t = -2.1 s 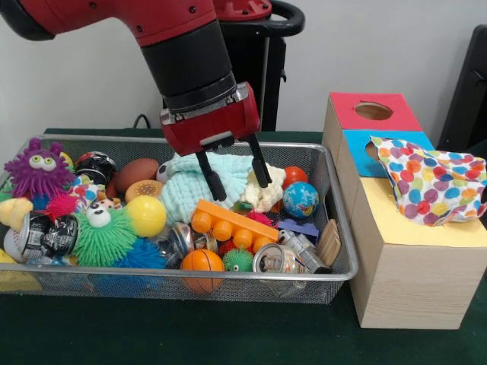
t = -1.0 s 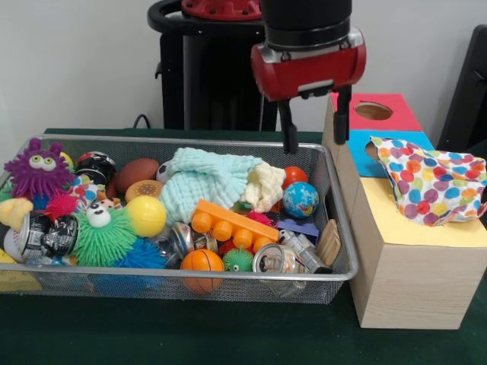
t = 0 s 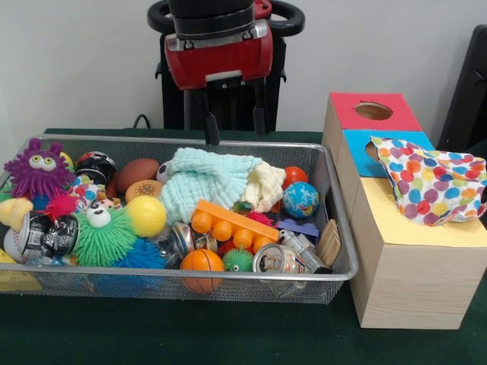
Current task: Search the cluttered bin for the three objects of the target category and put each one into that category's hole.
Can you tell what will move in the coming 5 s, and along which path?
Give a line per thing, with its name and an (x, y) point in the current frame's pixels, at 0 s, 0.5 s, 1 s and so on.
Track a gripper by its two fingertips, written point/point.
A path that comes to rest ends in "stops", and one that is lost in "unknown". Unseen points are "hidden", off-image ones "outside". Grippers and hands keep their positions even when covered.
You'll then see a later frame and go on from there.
gripper: (264, 131)/(227, 138) (254, 143)/(218, 150) (241, 157)/(208, 163) (197, 159)/(166, 165) (161, 132)/(132, 137) (146, 80)/(118, 85) (148, 74)/(121, 79) (156, 88)/(130, 95) (138, 103)/(114, 110) (116, 123)/(92, 129) (101, 147)/(75, 152)

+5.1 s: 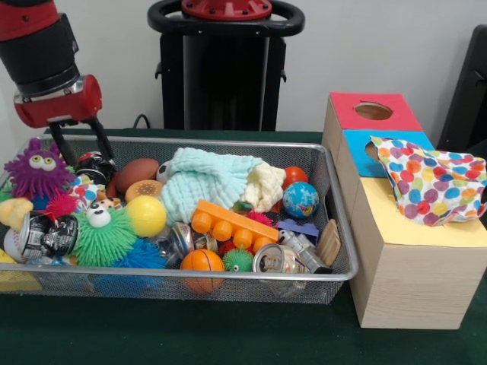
purple spiky monster toy: (39, 170) (39, 170) (37, 171) (35, 173) (27, 174) (22, 172) stops
gripper: (103, 161)/(76, 166) (114, 179)/(88, 185) (115, 195)/(91, 200) (123, 204)/(100, 211) (110, 197)/(86, 205) (75, 176)/(49, 183) (57, 176)/(28, 182) (55, 194)/(24, 199) (47, 199)/(13, 203) (37, 188)/(1, 191) (22, 150)/outside

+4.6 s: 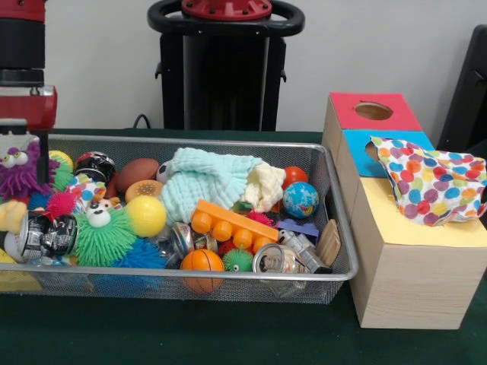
gripper: (34, 185)/outside (22, 146)/outside (46, 139)/(6, 135) (89, 127)/(52, 128) (98, 135)/(62, 138) (96, 161)/(63, 166) (76, 161)/(41, 164) (43, 166)/(4, 166) (52, 170)/(14, 170) (55, 181)/(19, 180) (63, 195)/(30, 194)

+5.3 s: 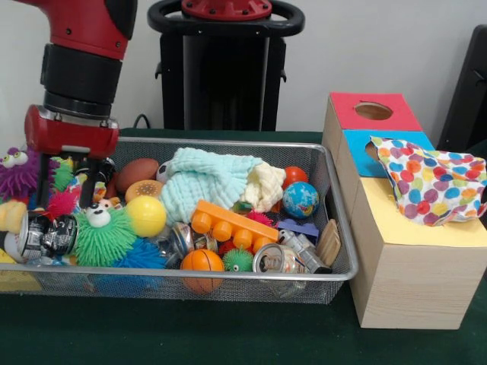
crushed black can: (48, 235) (48, 236) (28, 237) stops
gripper: (78, 207)/(46, 207) (88, 227)/(58, 228) (54, 238)/(20, 238) (34, 190)/outside (41, 171)/outside (40, 185)/outside (55, 220)/(14, 218) (61, 190)/(20, 189) (9, 49)/outside outside outside

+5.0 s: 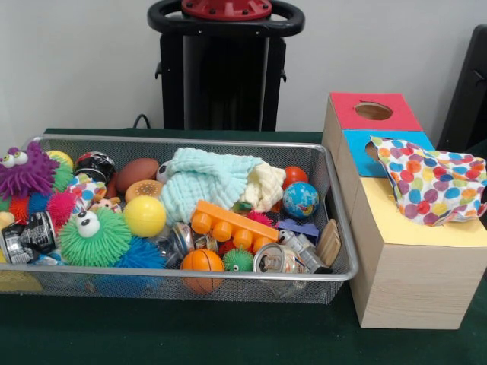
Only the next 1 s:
gripper: outside outside (120, 13)/(83, 11)

